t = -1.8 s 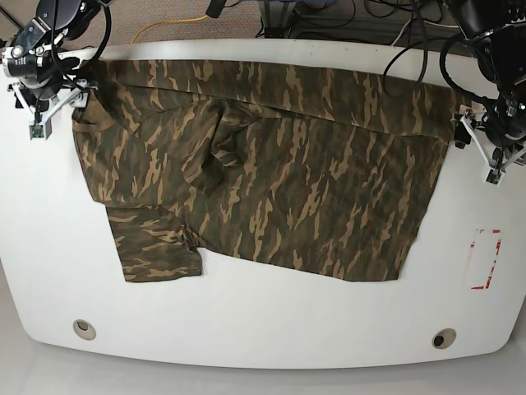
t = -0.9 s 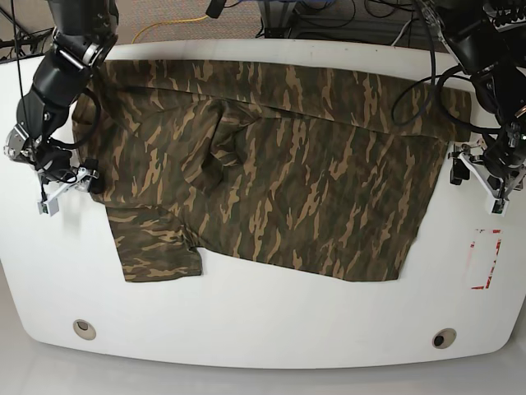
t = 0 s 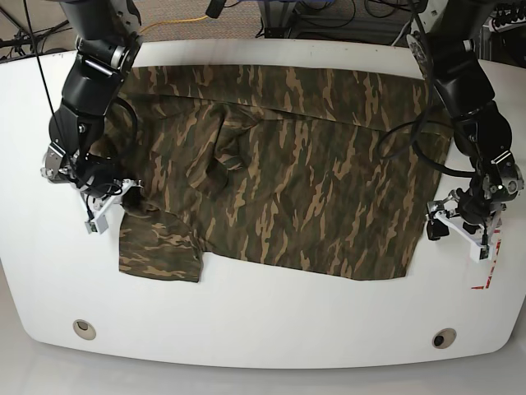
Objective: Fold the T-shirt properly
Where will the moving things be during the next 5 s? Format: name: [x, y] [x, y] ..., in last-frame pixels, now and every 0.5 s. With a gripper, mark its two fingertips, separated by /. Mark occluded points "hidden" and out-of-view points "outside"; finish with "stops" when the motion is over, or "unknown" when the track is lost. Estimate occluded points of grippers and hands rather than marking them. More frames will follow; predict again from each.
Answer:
camouflage T-shirt: [265, 165] [265, 166] [265, 166] [269, 173] [280, 226] [292, 318] [281, 351] [283, 303] [266, 226] [255, 202] [253, 197]
robot's left gripper: [467, 239]/[436, 243] [440, 234]/[412, 239] [405, 243]/[389, 243] [404, 241]/[404, 241] [438, 286]/[438, 286] [499, 364]/[498, 364] outside [520, 353]/[519, 353] [497, 228]/[497, 228] [479, 167]/[479, 167] [443, 160]/[436, 158]
robot's right gripper: [134, 203]/[131, 203] [138, 204]/[136, 204] [138, 204]/[136, 203] [126, 199]/[123, 199] [109, 260]/[107, 261] [92, 376]/[90, 377] outside [71, 350]/[68, 351] [87, 232]/[84, 233] [100, 155]/[98, 156] [100, 152]/[97, 153]

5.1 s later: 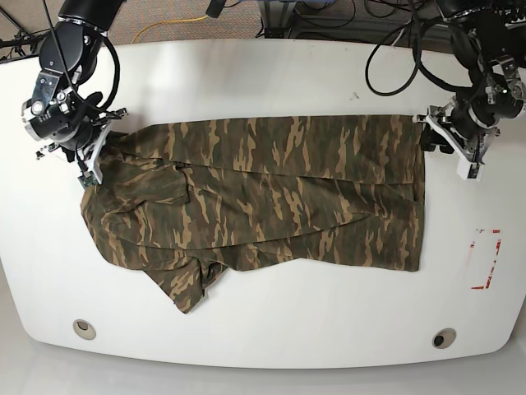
camouflage T-shirt: [253, 197] [253, 197] [253, 197] [254, 200] [263, 197] [266, 197] [266, 189] [265, 181] [265, 176] stops
robot's left gripper: [444, 159]/[429, 157] [435, 174]/[405, 172] [415, 185]/[386, 184] [409, 191]/[405, 191] [426, 164]/[426, 164] [455, 150]/[454, 150] [468, 144]/[468, 144] [484, 134]/[483, 134] [486, 136]/[480, 134] [441, 148]/[425, 140] [440, 128]/[424, 122]
robot's right gripper: [100, 152]/[97, 153] [101, 156]/[99, 157] [106, 158]/[103, 159] [106, 158]/[104, 159] [105, 162]/[103, 163] [96, 157]/[94, 158] [104, 118]/[100, 119] [109, 87]/[87, 92] [140, 86]/[121, 92] [104, 91]/[88, 91] [109, 93]/[92, 92]

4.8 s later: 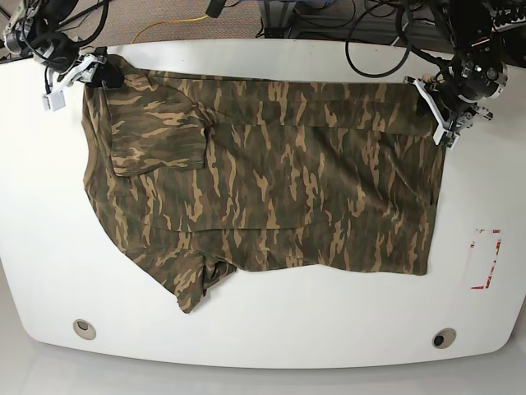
camouflage T-shirt: [264, 175] [270, 174] [276, 169] stops
robot's left gripper: [438, 128]/[422, 122] [452, 131]/[436, 125] [461, 123]/[446, 115] [466, 138]/[450, 130] [467, 142]/[451, 135] [467, 142]/[451, 134] [467, 142]/[451, 134] [467, 142]/[451, 134] [460, 147]/[443, 140] [468, 152]/[445, 145] [459, 138]/[437, 133]
robot's right gripper: [116, 89]/[100, 88] [107, 93]/[93, 93] [92, 97]/[79, 98] [130, 120]/[118, 122] [139, 152]/[127, 153] [163, 152]/[151, 154] [159, 159]/[158, 159] [152, 182]/[150, 182] [138, 182]/[116, 184] [134, 167]/[111, 169] [140, 167]/[117, 169]

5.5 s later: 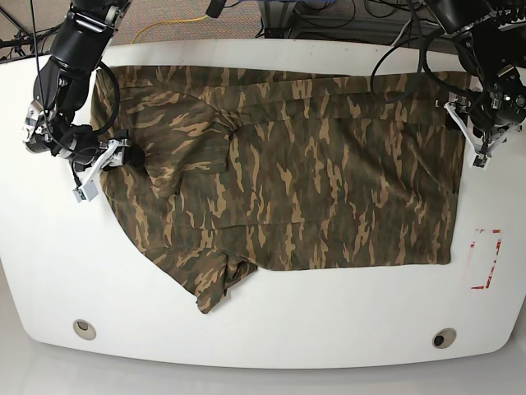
robot's left gripper: [473, 141]/[451, 136] [467, 132]/[445, 127] [457, 131]/[456, 130] [466, 151]/[465, 150] [463, 174]/[461, 173] [459, 185]/[458, 185] [465, 194]/[452, 192] [495, 196]/[472, 194] [500, 195]/[475, 191] [465, 171]/[442, 164] [472, 157]/[452, 151]
robot's right gripper: [139, 168]/[116, 170] [140, 168]/[117, 170] [140, 168]/[117, 170] [140, 168]/[117, 170] [148, 172]/[125, 178] [149, 164]/[126, 170] [146, 170]/[124, 176] [132, 222]/[108, 220] [146, 244]/[125, 237] [140, 219]/[114, 222] [133, 140]/[104, 148]

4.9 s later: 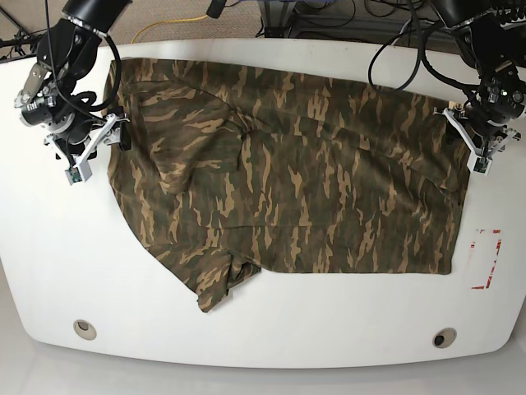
camouflage T-shirt: [283, 174] [283, 174] [283, 175] [281, 170] [279, 162] [277, 153] stops
robot's left gripper: [472, 157]/[452, 151] [486, 137]/[461, 132] [483, 136]/[458, 133] [471, 128]/[465, 127] [463, 89]/[456, 87] [473, 100]/[448, 93] [492, 143]/[466, 136] [501, 203]/[476, 201] [482, 224]/[459, 223] [474, 229]/[451, 228] [472, 234]/[452, 238]
robot's right gripper: [128, 150]/[99, 157] [127, 95]/[98, 101] [136, 83]/[109, 86] [125, 82]/[122, 83] [104, 73]/[102, 73] [93, 86]/[69, 89] [101, 152]/[75, 155] [132, 219]/[108, 221] [150, 243]/[131, 238] [176, 242]/[156, 239] [176, 239]/[168, 237]

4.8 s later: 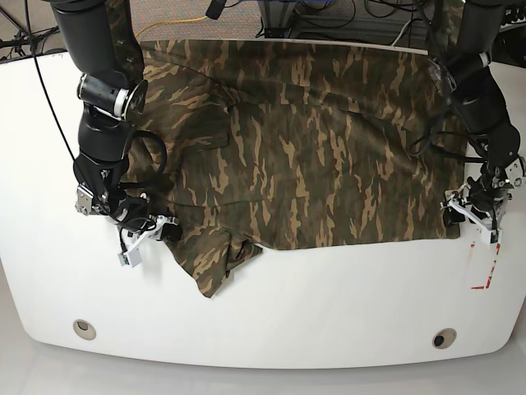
camouflage T-shirt: [278, 150] [278, 150] [278, 156] [277, 166] [274, 148] [280, 124] [283, 118] [283, 118] [283, 118] [285, 122] [284, 115]
robot's left gripper: [474, 228]/[453, 231] [458, 239]/[437, 241] [444, 244]/[444, 244] [446, 263]/[446, 263] [452, 233]/[451, 233] [469, 176]/[469, 176] [483, 160]/[460, 153] [483, 176]/[460, 169] [471, 160]/[448, 153] [463, 160]/[441, 154] [455, 161]/[433, 155]
robot's right gripper: [176, 239]/[167, 238] [176, 239]/[168, 238] [167, 243]/[167, 243] [138, 252]/[137, 253] [132, 209]/[131, 209] [145, 151]/[143, 152] [143, 162]/[113, 169] [174, 193]/[148, 196] [204, 197]/[182, 198] [175, 192]/[174, 192] [150, 151]/[149, 151]

